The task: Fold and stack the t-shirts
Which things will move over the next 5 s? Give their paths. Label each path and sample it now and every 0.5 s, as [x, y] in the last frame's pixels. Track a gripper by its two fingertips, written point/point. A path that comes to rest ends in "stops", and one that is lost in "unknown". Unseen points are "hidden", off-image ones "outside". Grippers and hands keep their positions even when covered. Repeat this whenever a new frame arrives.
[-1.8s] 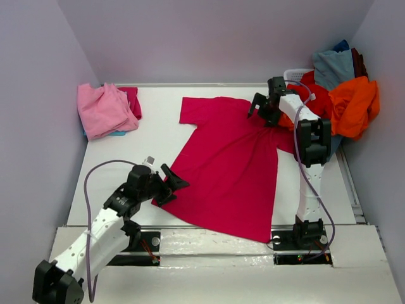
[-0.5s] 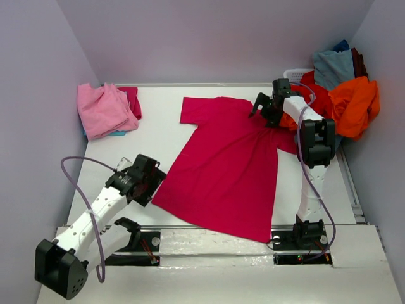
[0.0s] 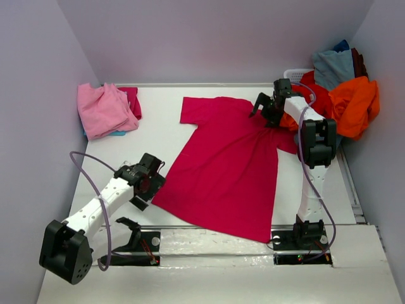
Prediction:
crimson t-shirt: [227, 168] [227, 168] [227, 168] [228, 168] [227, 167] [224, 163] [216, 160] [209, 161] [204, 170] stops
left gripper: [165, 181]/[147, 207] [170, 191]/[155, 211] [168, 192]/[159, 206] [167, 193]/[163, 200] [164, 184]/[162, 188] [157, 161]/[155, 165] [149, 139]/[148, 142] [144, 121]/[143, 124] [144, 115]/[143, 119] [145, 119]/[144, 122] [146, 121]/[144, 125]
right gripper: [250, 117]/[267, 126] [250, 117]/[267, 126] [250, 117]/[267, 126] [250, 117]/[267, 126] [250, 117]/[267, 127] [250, 121]/[268, 130] [247, 138]/[265, 146] [241, 160]/[260, 166] [232, 178]/[252, 183] [229, 137]/[246, 143] [229, 110]/[245, 117]

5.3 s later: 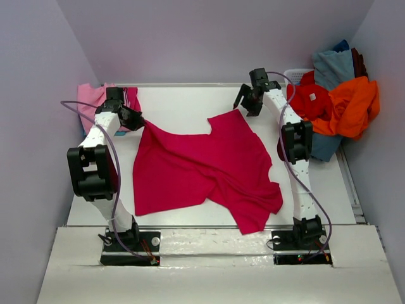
crimson t-shirt: [205, 170] [205, 170] [205, 170] [206, 170] [207, 168] [209, 166] [210, 162] [212, 158] [213, 156] stops
left gripper: [146, 121]/[144, 124] [146, 120]/[144, 123] [146, 121]/[145, 124] [148, 120]/[147, 124] [151, 118]/[149, 121] [154, 114]/[152, 117] [155, 111]/[153, 115] stops
right gripper: [234, 108]/[248, 116] [234, 110]/[246, 116] [232, 113]/[238, 116] [236, 116]/[240, 117] [252, 117]/[255, 119] [259, 111]/[262, 113] [262, 101]/[264, 103] [263, 90]/[266, 92] [268, 86]/[271, 89] stops

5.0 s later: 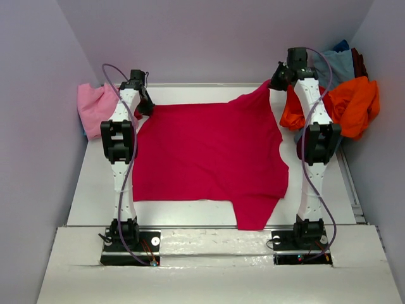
crimson t-shirt: [213, 154] [212, 157] [212, 159] [211, 162] [211, 165] stops
left gripper: [153, 110]/[151, 114] [152, 112]/[150, 116] [151, 114]/[149, 118] [151, 115]/[147, 120] [151, 123]/[148, 128] [152, 129]/[146, 134] [154, 130]/[141, 136] [155, 125]/[137, 133] [156, 119]/[132, 130] [157, 119]/[134, 130] [159, 119]/[137, 129]
right gripper: [269, 85]/[271, 88] [269, 94]/[272, 96] [270, 102]/[272, 104] [270, 110]/[273, 112] [269, 118]/[271, 120] [269, 126]/[272, 128] [269, 132]/[272, 133] [270, 138]/[273, 139] [270, 143]/[273, 144] [268, 142]/[277, 147] [268, 138]/[273, 141]

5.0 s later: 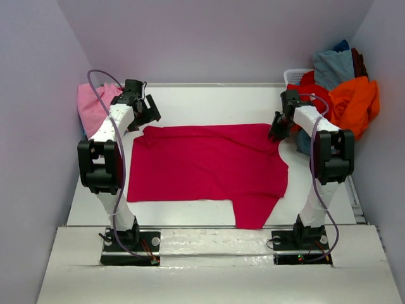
left gripper: [159, 119]/[137, 129] [159, 119]/[137, 129] [159, 119]/[137, 129] [161, 119]/[139, 129] [162, 119]/[139, 129] [163, 119]/[140, 129] [163, 119]/[140, 129] [163, 119]/[140, 129] [163, 118]/[141, 129] [163, 118]/[141, 129] [168, 112]/[146, 122]
right gripper: [268, 137]/[273, 141] [268, 145]/[273, 147] [269, 151]/[273, 153] [260, 155]/[264, 156] [262, 166]/[266, 168] [259, 152]/[264, 154] [253, 140]/[257, 142] [247, 129]/[251, 131] [248, 145]/[254, 146] [242, 141]/[259, 146] [239, 123]/[258, 128]

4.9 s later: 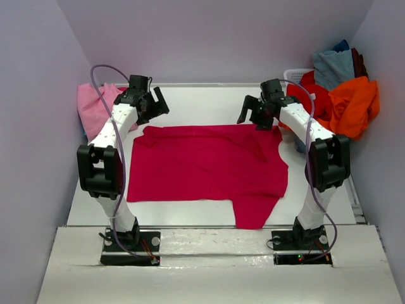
right gripper: [238, 123]/[258, 129] [242, 122]/[259, 128] [249, 124]/[262, 129] [248, 127]/[259, 131] [246, 129]/[256, 132] [245, 132]/[253, 134] [247, 136]/[252, 136] [245, 144]/[248, 144] [239, 156]/[242, 156] [235, 157]/[243, 158] [236, 148]/[246, 149]

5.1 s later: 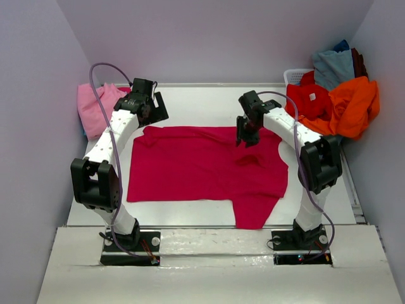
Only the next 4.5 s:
left gripper: [168, 118]/[145, 125] [168, 120]/[145, 127] [169, 122]/[145, 130] [170, 124]/[144, 132] [170, 127]/[145, 135] [165, 126]/[143, 135] [159, 124]/[140, 134] [153, 122]/[137, 134] [151, 122]/[138, 133] [154, 124]/[142, 133]
right gripper: [237, 146]/[246, 147] [237, 152]/[246, 153] [244, 163]/[252, 165] [238, 155]/[246, 157] [235, 143]/[244, 145] [238, 144]/[246, 146] [242, 147]/[250, 149] [245, 149]/[253, 152] stops

